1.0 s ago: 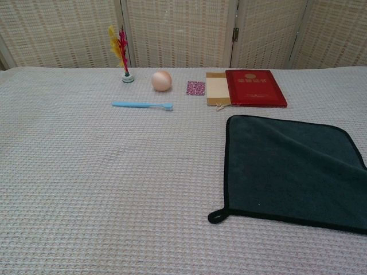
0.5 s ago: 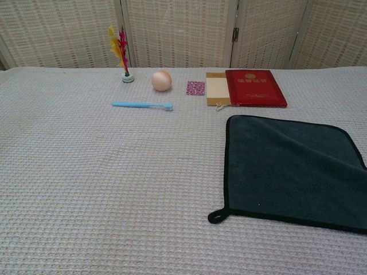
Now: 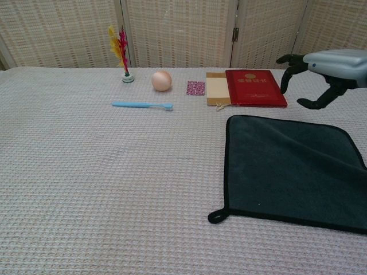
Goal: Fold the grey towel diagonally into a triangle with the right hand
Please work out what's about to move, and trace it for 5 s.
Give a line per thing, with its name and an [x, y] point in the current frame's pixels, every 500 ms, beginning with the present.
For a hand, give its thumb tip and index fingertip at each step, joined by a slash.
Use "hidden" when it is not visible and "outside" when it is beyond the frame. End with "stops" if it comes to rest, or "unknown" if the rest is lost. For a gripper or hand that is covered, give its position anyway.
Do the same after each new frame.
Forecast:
grey towel with yellow underside: [295, 171] [295, 171] [295, 171] [295, 171] [295, 171] [295, 170] [295, 170] [311, 183] [318, 189] [322, 190] [323, 190]
right robot hand: [299, 101]/[283, 92] [246, 116]/[233, 107] [235, 120]/[223, 111] [233, 122]/[224, 116] [235, 121]/[232, 119] [234, 117]/[232, 115] [247, 117]/[244, 114] [337, 167]/[334, 164] [366, 205]/[366, 201] outside outside

